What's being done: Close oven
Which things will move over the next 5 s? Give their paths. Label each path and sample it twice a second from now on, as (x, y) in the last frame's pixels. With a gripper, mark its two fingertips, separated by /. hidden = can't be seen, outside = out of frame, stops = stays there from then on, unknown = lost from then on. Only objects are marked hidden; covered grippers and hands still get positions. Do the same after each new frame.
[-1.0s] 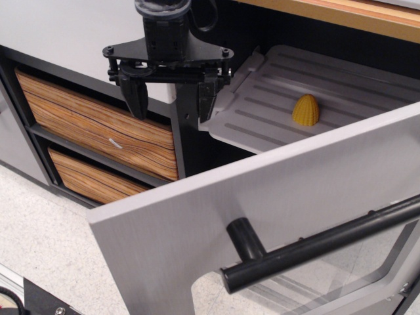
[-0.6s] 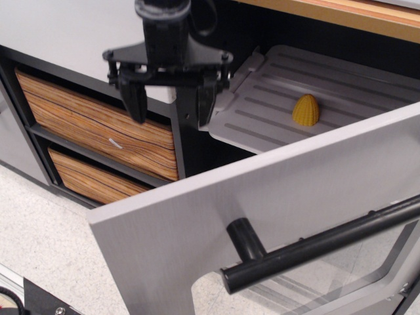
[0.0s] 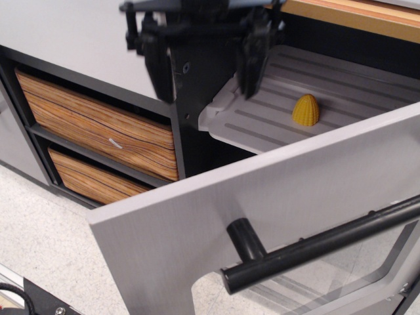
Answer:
grey oven door with black handle: (277, 242) (277, 242) (277, 242) (273, 235) (266, 217) (260, 202) (261, 206) (260, 197) (266, 168) (291, 143) (301, 136)
black robot gripper: (168, 102)/(248, 98) (227, 123)/(324, 113) (287, 188)/(396, 173) (272, 205)/(370, 191) (266, 209)/(366, 196) (270, 223)/(369, 212) (295, 289)/(384, 285) (293, 311)/(376, 314) (272, 271)/(346, 270) (261, 209)/(332, 203) (263, 180)/(330, 171)

